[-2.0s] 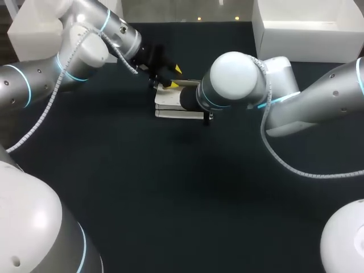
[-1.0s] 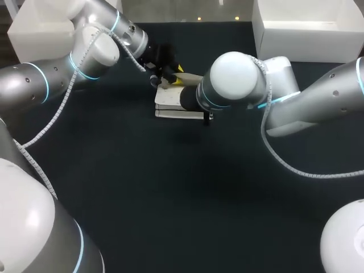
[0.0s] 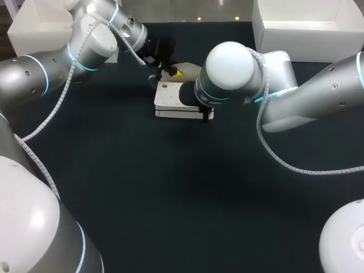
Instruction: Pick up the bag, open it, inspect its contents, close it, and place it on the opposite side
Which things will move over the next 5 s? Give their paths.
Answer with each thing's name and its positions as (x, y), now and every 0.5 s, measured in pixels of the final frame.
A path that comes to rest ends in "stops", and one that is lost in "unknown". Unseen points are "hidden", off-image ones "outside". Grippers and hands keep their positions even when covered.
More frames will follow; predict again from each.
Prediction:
white flap handbag: (184, 93) (182, 86) (180, 81) (180, 81) (183, 83) (185, 85) stops
robot's left gripper: (180, 71) (176, 58) (173, 53) (174, 52) (177, 54) (177, 55) (177, 57) (178, 55) stops
robot's right gripper: (203, 100) (205, 81) (207, 71) (206, 66) (203, 63) (203, 63) (203, 71) (202, 75) (203, 81) (203, 80) (202, 74)

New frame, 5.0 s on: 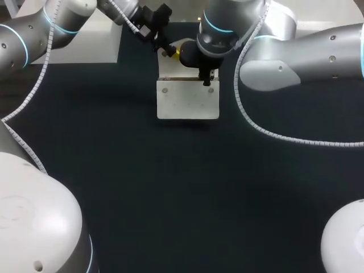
robot's right gripper: (202, 74) (204, 73) (203, 80) (204, 85) (202, 85) (203, 89) (202, 89) (202, 89) (201, 88) (201, 85) (204, 74)

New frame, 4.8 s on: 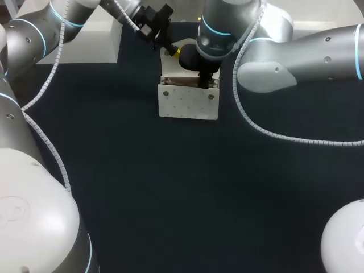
robot's left gripper: (181, 53) (182, 54) (179, 56) (179, 55) (180, 55) (179, 61) (180, 65) (180, 66) stops
robot's right gripper: (202, 78) (206, 75) (205, 83) (205, 86) (204, 87) (205, 96) stops

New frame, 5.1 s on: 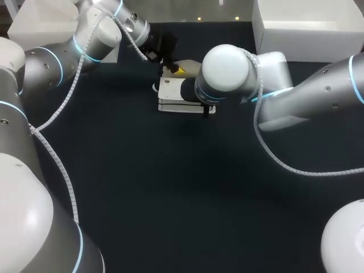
white flap handbag: (187, 89) (187, 90) (187, 92) (187, 93) (187, 95) stops
robot's left gripper: (181, 69) (181, 69) (181, 72) (180, 75) (179, 77) (180, 80) (178, 75) (177, 76) (175, 87) (174, 84) (177, 83)

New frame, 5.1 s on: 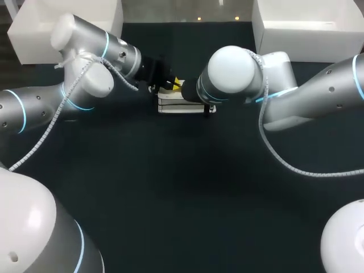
robot's left gripper: (177, 84) (176, 85) (176, 84) (176, 85) (176, 85) (176, 84) (173, 78) (164, 73) (157, 72) stops
robot's right gripper: (204, 96) (204, 96) (205, 96) (204, 96) (204, 96) (205, 96) (206, 97) (215, 87) (220, 75) (221, 72) (227, 70)

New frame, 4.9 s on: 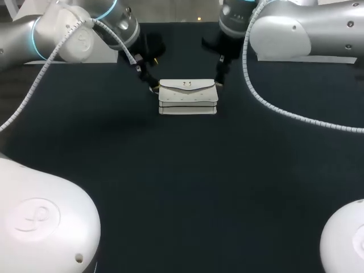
robot's left gripper: (156, 73) (144, 70) (143, 68) (143, 70) (145, 75) (148, 78) (150, 78) (153, 81) (156, 83) (159, 84) (160, 86)
robot's right gripper: (224, 71) (232, 69) (235, 68) (233, 69) (225, 78) (219, 80) (219, 81) (222, 84) (219, 84) (216, 84) (212, 85)

